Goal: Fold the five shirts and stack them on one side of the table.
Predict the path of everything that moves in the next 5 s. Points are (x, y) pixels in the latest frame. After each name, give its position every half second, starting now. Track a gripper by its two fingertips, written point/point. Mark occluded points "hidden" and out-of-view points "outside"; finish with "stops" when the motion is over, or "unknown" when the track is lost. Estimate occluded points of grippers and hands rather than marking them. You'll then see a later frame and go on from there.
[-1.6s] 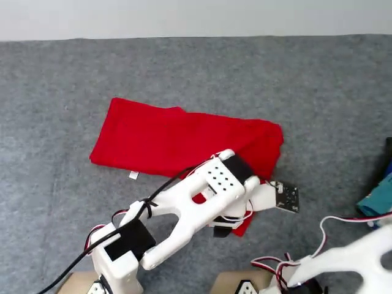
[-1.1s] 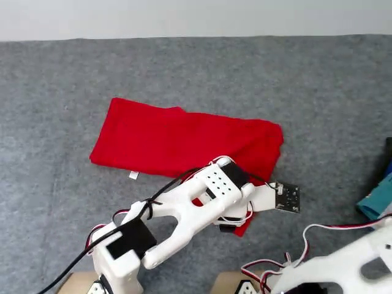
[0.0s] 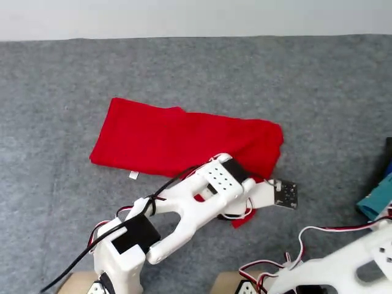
red shirt: (193, 149) (190, 146) (186, 143) stops
left gripper: (225, 211)/(226, 207) (221, 183)/(221, 179) (217, 156)/(216, 151) (214, 147)/(213, 142) (210, 140)/(208, 134) (213, 145)/(207, 131) (213, 173)/(212, 154) (208, 167)/(204, 148) (197, 160)/(190, 142) (168, 149)/(155, 137) (138, 139)/(119, 132)

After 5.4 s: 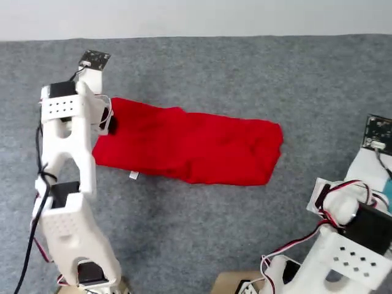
left gripper: (115, 131)/(91, 127) (123, 129)/(98, 126) (125, 135)/(100, 128) (122, 132)/(113, 127) (111, 120)/(105, 117) (121, 118)/(114, 114) (120, 124)/(102, 117) (103, 120)/(81, 115) (77, 111)/(58, 111) (83, 126)/(62, 124) (119, 135)/(95, 129)
right gripper: (330, 201)/(338, 205) (330, 201)/(338, 205) (330, 201)/(338, 205) (330, 201)/(338, 205) (330, 201)/(338, 205) (330, 201)/(338, 205) (330, 201)/(338, 205) (314, 186)/(323, 188) (288, 160)/(297, 162) (267, 143)/(276, 143) (273, 145)/(282, 146)

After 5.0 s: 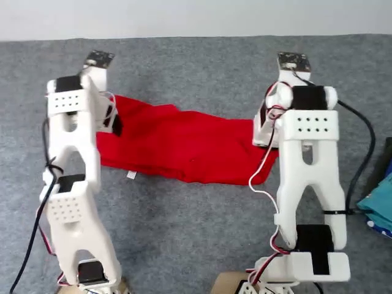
red shirt: (181, 143) (181, 143) (181, 143) (181, 143) (181, 143) (185, 143) (202, 144) (223, 144) (228, 143) (227, 145) (226, 146)
left gripper: (119, 135)/(95, 129) (123, 137)/(98, 130) (121, 135)/(96, 127) (122, 145)/(97, 135) (120, 143)/(102, 134) (122, 136)/(115, 132) (159, 129)/(153, 125) (217, 135)/(211, 131) (241, 146)/(235, 141) (250, 150)/(241, 141) (227, 142)/(211, 130)
right gripper: (273, 145)/(282, 146) (286, 152)/(295, 153) (286, 152)/(295, 153) (286, 152)/(295, 153) (286, 152)/(295, 153) (287, 151)/(295, 152) (300, 152)/(309, 154) (350, 175)/(358, 179) (366, 196)/(375, 200) (367, 197)/(375, 201) (345, 187)/(353, 190)

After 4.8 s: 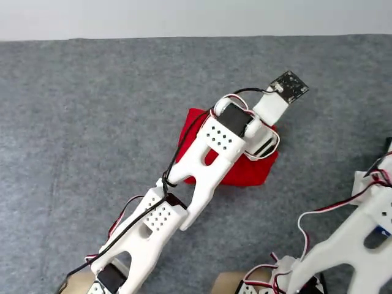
red shirt: (226, 146) (225, 146) (225, 146) (225, 146) (225, 146) (226, 147) (228, 147) (235, 149) stops
left gripper: (261, 154)/(245, 140) (177, 123)/(160, 116) (93, 92)/(75, 93) (52, 112)/(34, 117) (50, 118)/(32, 123) (50, 118)/(32, 123) (50, 118)/(32, 123) (50, 118)/(32, 123) (50, 118)/(32, 123) (49, 120)/(31, 125) (42, 130)/(24, 136)
right gripper: (367, 197)/(375, 201) (312, 173)/(320, 174) (257, 149)/(265, 148) (242, 145)/(249, 143) (278, 147)/(285, 147) (255, 146)/(261, 144) (257, 164)/(263, 163) (269, 167)/(275, 165) (224, 168)/(231, 165) (209, 177)/(215, 172) (206, 169)/(212, 165)

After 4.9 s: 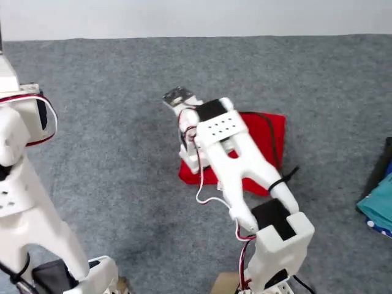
red shirt: (233, 151) (232, 151) (232, 151) (232, 151) (232, 151) (232, 150) (232, 149) (239, 147) (255, 144) (269, 138) (269, 138)
left gripper: (45, 129)/(27, 135) (31, 133)/(13, 141) (20, 137)/(2, 145) stops
right gripper: (205, 170)/(211, 166) (211, 166)/(217, 162) (224, 158)/(230, 155) (256, 140)/(263, 139) (256, 138)/(269, 139) (249, 145)/(274, 149) (246, 149)/(275, 153) (256, 145)/(275, 143) (277, 137)/(286, 131) (295, 128)/(306, 121) (283, 128)/(305, 131)

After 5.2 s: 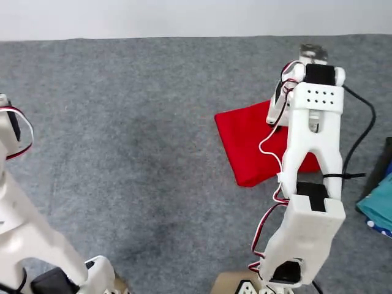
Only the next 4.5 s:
red shirt: (269, 138) (269, 138) (269, 138) (267, 136) (268, 137) (298, 146) (352, 158) (390, 173) (389, 188) (389, 195)
right gripper: (276, 132)/(301, 138) (263, 142)/(298, 162) (256, 146)/(292, 170) (263, 146)/(283, 161) (276, 146)/(283, 152) (308, 145)/(316, 149) (360, 167)/(363, 173) outside outside outside

